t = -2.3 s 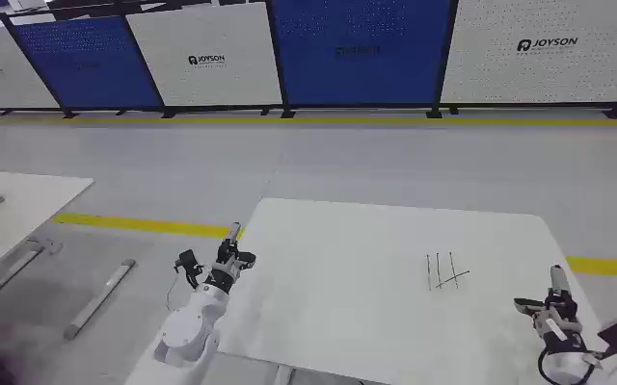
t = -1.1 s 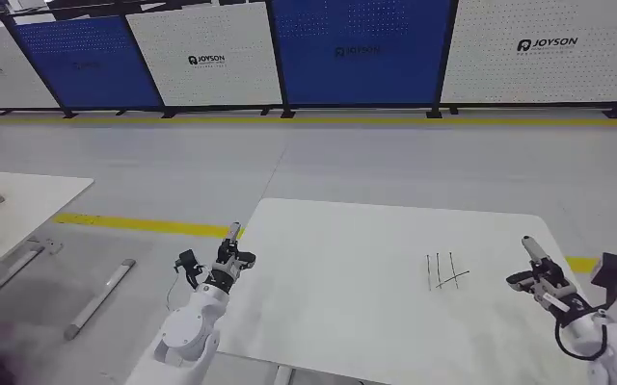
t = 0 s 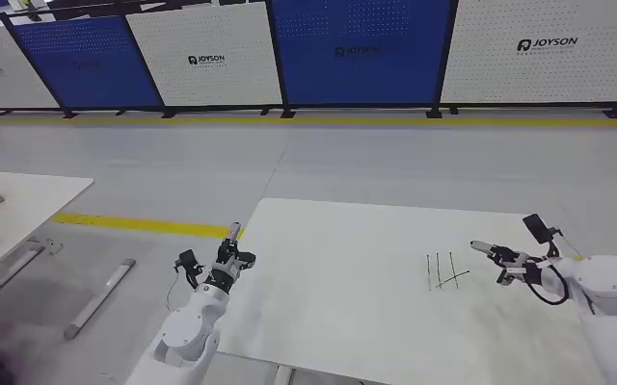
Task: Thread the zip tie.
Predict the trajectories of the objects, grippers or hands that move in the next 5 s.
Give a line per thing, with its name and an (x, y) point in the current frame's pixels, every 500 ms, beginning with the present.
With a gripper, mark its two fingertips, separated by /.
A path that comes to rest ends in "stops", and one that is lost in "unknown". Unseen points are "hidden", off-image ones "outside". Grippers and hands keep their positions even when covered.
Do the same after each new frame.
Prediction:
robot's right gripper: (471, 242)/(499, 275) (466, 256)/(495, 281) (464, 258)/(494, 279) (453, 258)/(485, 279) (452, 256)/(483, 278) (455, 259)/(476, 279) (465, 261)/(480, 281) (465, 256)/(485, 282) (460, 264)/(475, 281) (460, 266)/(471, 278) (462, 267)/(470, 276)

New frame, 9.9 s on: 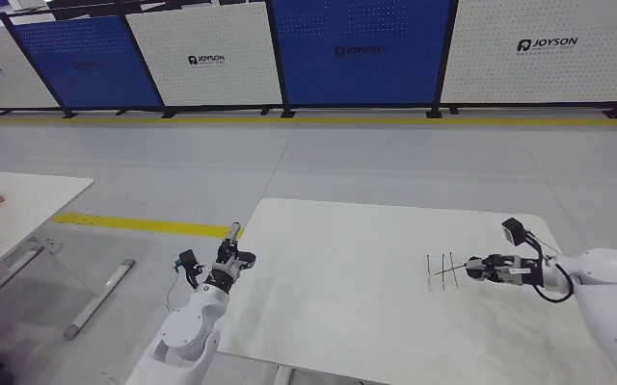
black zip tie: (453, 269) (448, 265) (445, 276) (445, 285) (464, 293) (463, 290) (465, 280) (442, 271) (425, 275) (423, 277) (406, 270)
robot's left gripper: (247, 253)/(235, 220) (247, 253)/(235, 220) (247, 253)/(235, 220) (247, 253)/(235, 220) (247, 253)/(235, 220) (247, 253)/(235, 220) (247, 253)/(235, 220) (247, 253)/(235, 220) (247, 253)/(235, 220) (285, 270)/(294, 249) (285, 269)/(294, 248)
robot's right gripper: (463, 266)/(463, 266) (457, 263)/(457, 264) (457, 292)/(457, 292) (453, 294)/(453, 294) (487, 299)/(487, 299) (485, 293)/(485, 293) (493, 289)/(492, 289) (463, 275)/(463, 275) (442, 281)/(442, 281) (442, 281)/(442, 281) (422, 270)/(422, 271)

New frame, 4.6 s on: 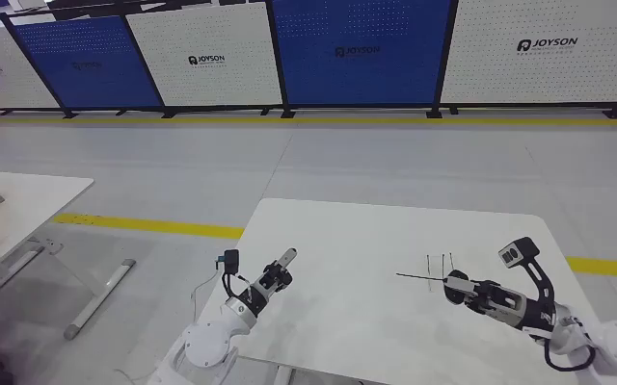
black zip tie: (423, 277) (399, 268) (393, 269) (387, 270) (379, 271) (370, 273) (366, 274) (365, 274) (365, 274) (364, 277) (350, 272)
robot's left gripper: (285, 269)/(294, 248) (285, 269)/(294, 248) (306, 281)/(321, 264) (324, 289)/(340, 275) (348, 299)/(361, 282) (356, 300)/(367, 280) (360, 292)/(366, 267) (364, 284)/(369, 264) (370, 273)/(370, 273) (370, 276)/(370, 276) (357, 266)/(357, 266)
robot's right gripper: (442, 281)/(442, 281) (415, 271)/(415, 271) (413, 270)/(412, 270) (403, 274)/(403, 274) (385, 275)/(385, 276) (382, 276)/(382, 276) (378, 277)/(378, 277) (378, 277)/(378, 277) (378, 277)/(378, 277) (378, 278)/(378, 278) (398, 270)/(393, 288)

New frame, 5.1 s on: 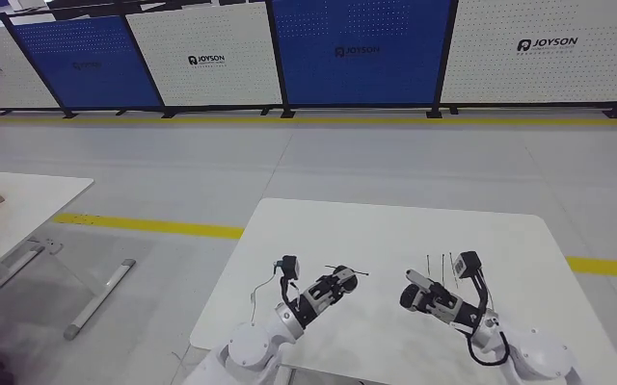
black zip tie: (347, 270) (346, 268) (336, 267) (330, 262) (321, 234) (323, 219) (329, 221) (336, 242) (336, 232) (323, 220) (340, 241)
robot's left gripper: (353, 268)/(353, 268) (352, 272)/(352, 272) (339, 267)/(339, 267) (332, 254)/(331, 254) (328, 234)/(328, 234) (328, 210)/(328, 210) (336, 216)/(335, 216) (344, 245)/(344, 245) (345, 232)/(345, 231) (327, 215)/(327, 215) (353, 240)/(353, 240)
robot's right gripper: (407, 273)/(400, 294) (411, 276)/(404, 298) (411, 276)/(404, 298) (413, 275)/(409, 293) (428, 285)/(428, 296) stops

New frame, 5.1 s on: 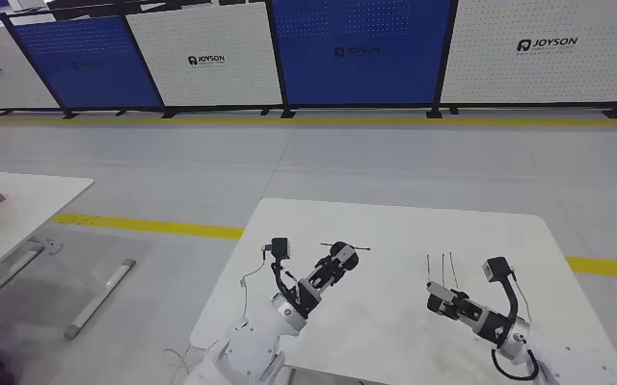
black zip tie: (345, 246) (343, 250) (344, 255) (345, 264) stops
robot's left gripper: (353, 244)/(353, 244) (350, 248)/(350, 248) (349, 249)/(349, 249) (352, 263)/(352, 263) stops
robot's right gripper: (428, 285)/(428, 296) (428, 285)/(428, 296) (428, 285)/(428, 296) (428, 285)/(428, 296) (428, 285)/(428, 296) (447, 276)/(474, 281) (452, 269)/(486, 278) (444, 270)/(490, 274) (431, 267)/(476, 269) (423, 271)/(460, 270) (422, 269)/(458, 270)

